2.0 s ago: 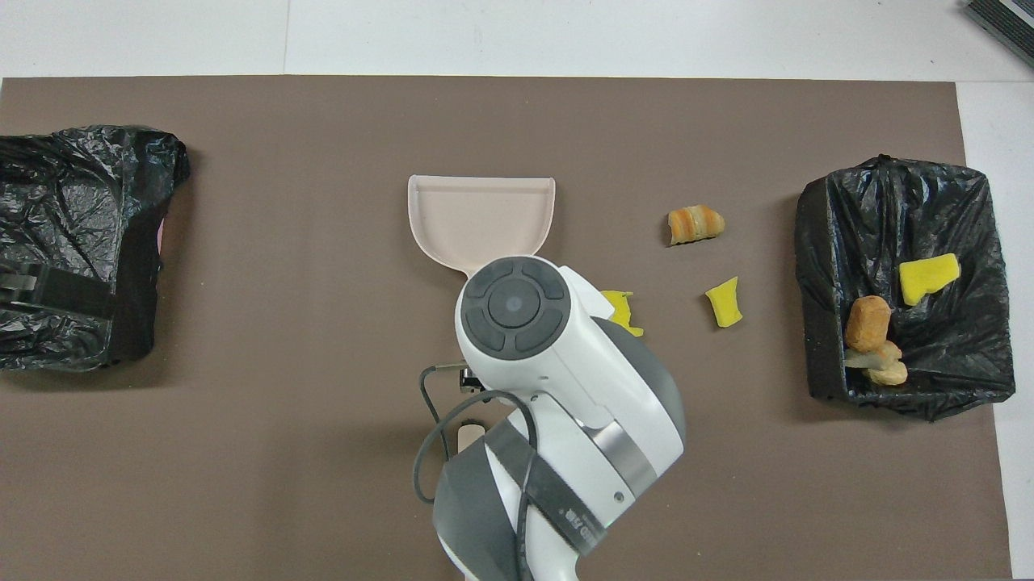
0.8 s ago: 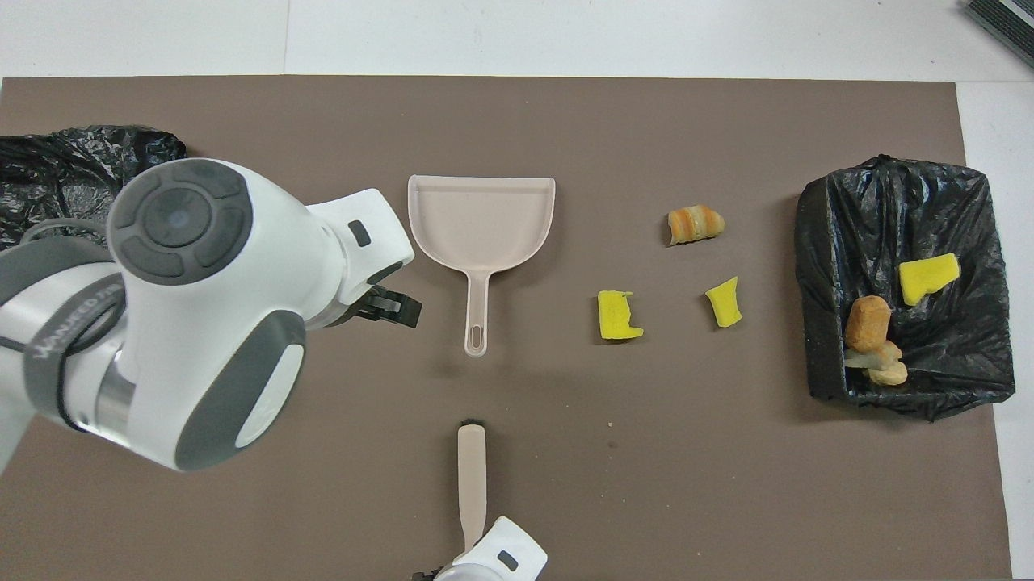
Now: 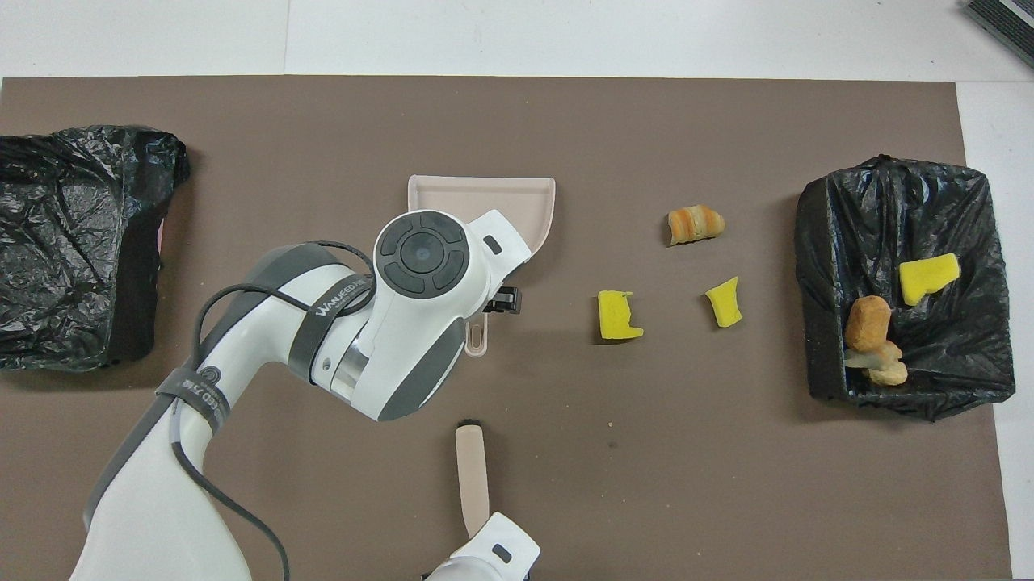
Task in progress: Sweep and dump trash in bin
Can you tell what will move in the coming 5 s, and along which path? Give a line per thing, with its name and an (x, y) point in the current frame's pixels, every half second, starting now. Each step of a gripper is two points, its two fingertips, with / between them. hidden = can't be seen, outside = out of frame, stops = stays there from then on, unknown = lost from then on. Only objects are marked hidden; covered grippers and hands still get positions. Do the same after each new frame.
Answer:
beige dustpan: (480, 237) (480, 237) (480, 237) (481, 236) (483, 250) (484, 283) (492, 322) (501, 343) (509, 345) stops
beige hand brush: (477, 516) (513, 502) (586, 474) (644, 425) (672, 398) (702, 368) (743, 323) (767, 284) (706, 303) (634, 338) (620, 373)
striped bread piece: (695, 224) (695, 224) (695, 224) (695, 224) (695, 224) (695, 224) (695, 224) (695, 224) (641, 248) (574, 283) (523, 331)
rectangular yellow sponge piece: (617, 315) (617, 315) (617, 315) (617, 315) (617, 315) (617, 315) (617, 315) (617, 315) (609, 319) (591, 331) (538, 376)
robot's left gripper: (497, 303)/(434, 295) (502, 298)/(443, 293) (499, 294)/(451, 290) (488, 293)/(468, 292) (470, 307)/(450, 300) (439, 326)/(425, 311) (430, 350)/(422, 332) (436, 372)/(429, 352) (449, 376)/(443, 356) stops
robot's right gripper: (491, 567)/(474, 569) (511, 560)/(493, 561) (601, 533)/(582, 534) (664, 478)/(645, 480) (701, 438)/(682, 440) (720, 425)/(701, 428) (781, 361)/(762, 365) (793, 313)/(776, 320) (748, 308)/(733, 315) (652, 365)/(638, 373) (635, 414)/(621, 424)

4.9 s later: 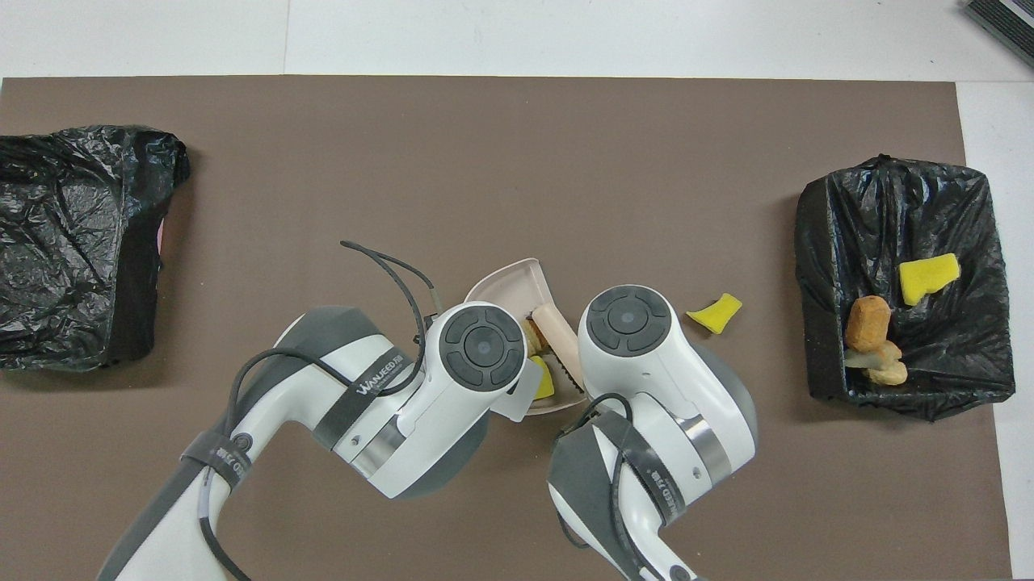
beige dustpan: (515, 347) (515, 347) (515, 347) (515, 347) (515, 347) (515, 347) (514, 346) (503, 339) (477, 325) (401, 297) (277, 294)
beige hand brush: (601, 382) (678, 341) (753, 345) (769, 379) (724, 385) (641, 397) (568, 431) (595, 417) (622, 421) (612, 442) (551, 475)
striped bread piece: (523, 332) (522, 328) (522, 328) (522, 328) (522, 328) (518, 326) (500, 316) (492, 310) (467, 299) (390, 270) (268, 267)
rectangular yellow sponge piece: (538, 376) (537, 374) (536, 374) (536, 374) (536, 374) (536, 374) hidden (528, 363) (502, 351) (429, 331) (308, 332)
tapered yellow sponge piece: (716, 313) hidden (716, 313) (716, 313) (695, 315) (627, 321) hidden hidden (449, 310) (369, 286) (241, 284)
robot's left gripper: (447, 377)/(441, 357) (448, 376)/(442, 356) (448, 376)/(442, 356) (448, 376)/(442, 357) (448, 376)/(442, 357) (448, 377)/(442, 357) (445, 373)/(439, 354) (436, 365)/(430, 346) (410, 348)/(405, 328) (316, 321)/(312, 299) (174, 321)/(171, 297)
robot's right gripper: (628, 414)/(614, 425) (702, 377)/(686, 385) (752, 384)/(732, 386) (772, 422)/(753, 422) (736, 422)/(719, 422) (658, 436)/(642, 439) (575, 484)/(559, 490) (621, 459)/(604, 465) (654, 464)/(635, 470) (639, 491)/(621, 495) (571, 526)/(552, 529)

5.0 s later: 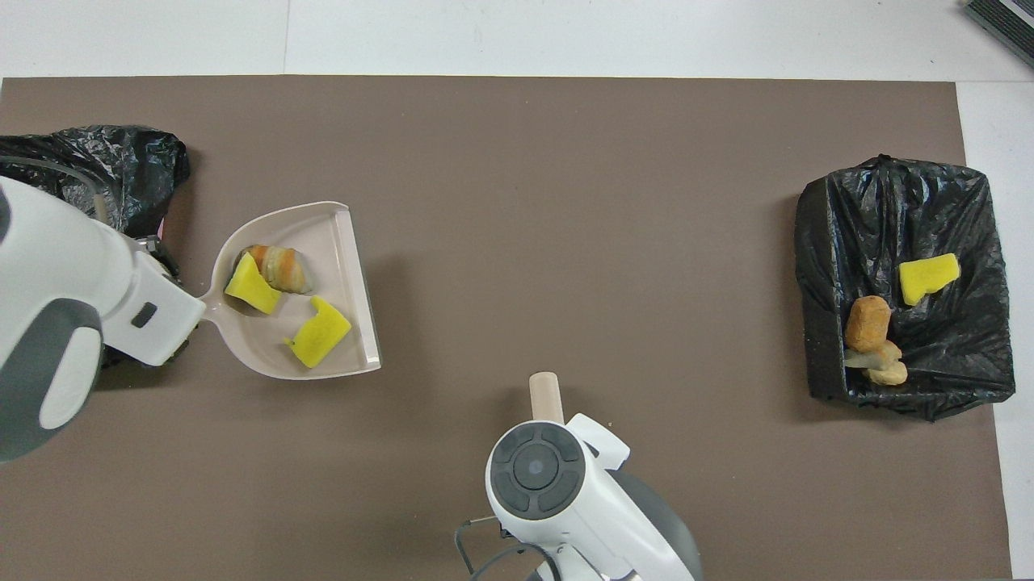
beige dustpan: (288, 294) (169, 292) (54, 290) (0, 283) (0, 271) hidden hidden hidden hidden (110, 295) (241, 295)
beige hand brush: (556, 473) (501, 500) (479, 489) (470, 473) stops
striped bread piece: (278, 268) (169, 263) (52, 258) (2, 253) (23, 237) (102, 212) (99, 216) (99, 216) (99, 216) hidden (99, 216)
rectangular yellow sponge piece: (318, 332) (203, 332) (80, 332) (12, 320) (2, 305) hidden hidden (0, 270) hidden hidden hidden
tapered yellow sponge piece: (252, 284) (135, 281) (28, 278) hidden hidden (85, 235) (81, 249) (81, 249) (81, 249) hidden (81, 249)
robot's left gripper: (186, 322)/(183, 298) (53, 316)/(51, 292) outside outside outside outside outside outside outside outside (146, 324)/(138, 299)
robot's right gripper: (575, 525)/(556, 528) (515, 547)/(498, 549) (493, 538)/(476, 540) (483, 518)/(465, 519) (508, 493)/(446, 498) (570, 420)/(499, 430) (684, 316)/(611, 339) (872, 250)/(796, 267) outside/(959, 274) outside/(953, 273) (1006, 276)/(915, 274)

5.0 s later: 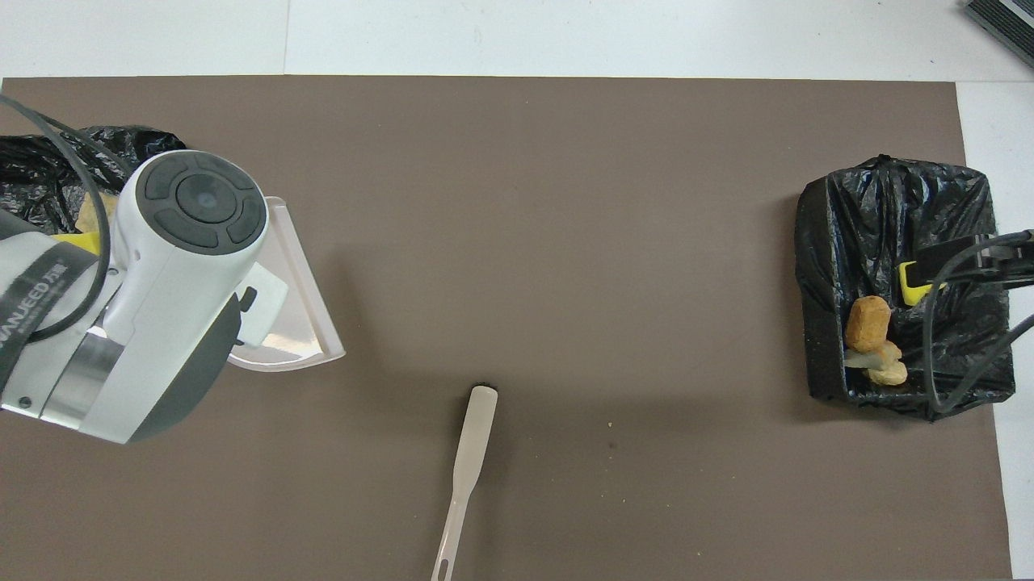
beige dustpan: (252, 295) (381, 254) (461, 230) (483, 222) (496, 234) (504, 244) stops
robot's left gripper: (157, 325)/(148, 300) (309, 324)/(292, 307) (445, 300)/(426, 290) (473, 291)/(452, 286) (503, 308)/(483, 306) (504, 307)/(485, 304) (515, 304)/(467, 298) (446, 305)/(381, 303) (325, 318)/(250, 311) (265, 327)/(180, 318) (148, 316)/(49, 300)

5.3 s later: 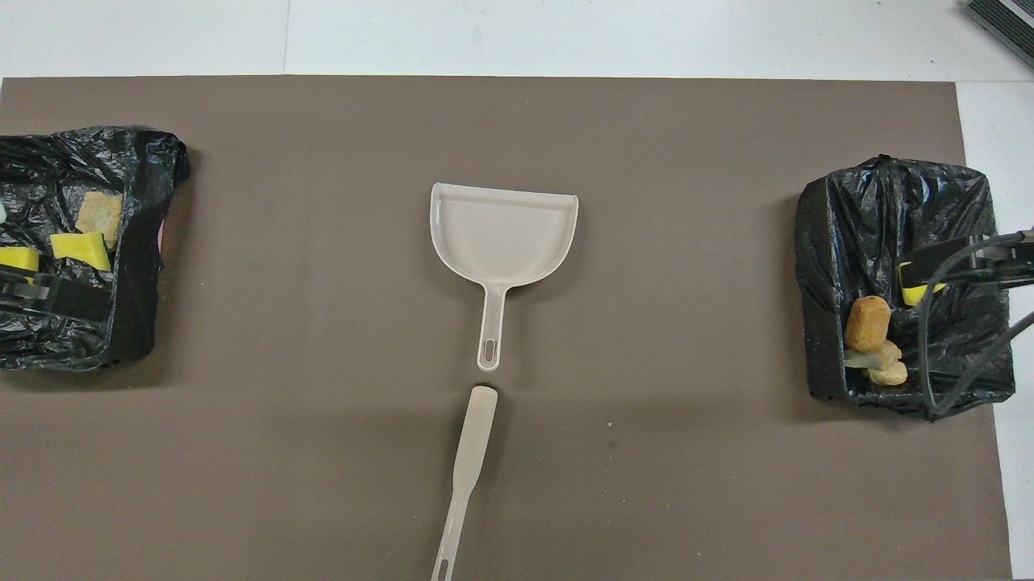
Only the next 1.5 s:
robot's left gripper: (98, 307)/outside (50, 271)/outside (52, 282)/outside (59, 300)/outside

